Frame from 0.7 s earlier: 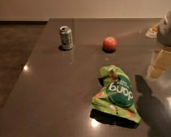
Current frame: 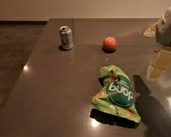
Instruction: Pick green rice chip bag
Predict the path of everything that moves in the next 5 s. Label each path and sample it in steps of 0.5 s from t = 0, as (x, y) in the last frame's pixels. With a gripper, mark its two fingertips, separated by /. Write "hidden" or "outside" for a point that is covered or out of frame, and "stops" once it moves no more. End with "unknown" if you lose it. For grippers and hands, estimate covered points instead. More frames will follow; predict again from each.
green rice chip bag: (117, 94) (117, 94) (117, 94) (117, 94) (117, 94) (117, 94) (117, 94) (115, 92) (114, 90) (114, 89) (111, 89)
robot gripper: (145, 34)/(149, 79) (131, 39)/(147, 84) (120, 46)/(145, 90) (112, 55)/(144, 95) (103, 63)/(143, 101) (102, 68)/(140, 102) (100, 73)/(137, 102) (101, 79)/(131, 100) (106, 81)/(128, 96) (106, 80)/(127, 94) (103, 78)/(126, 92)

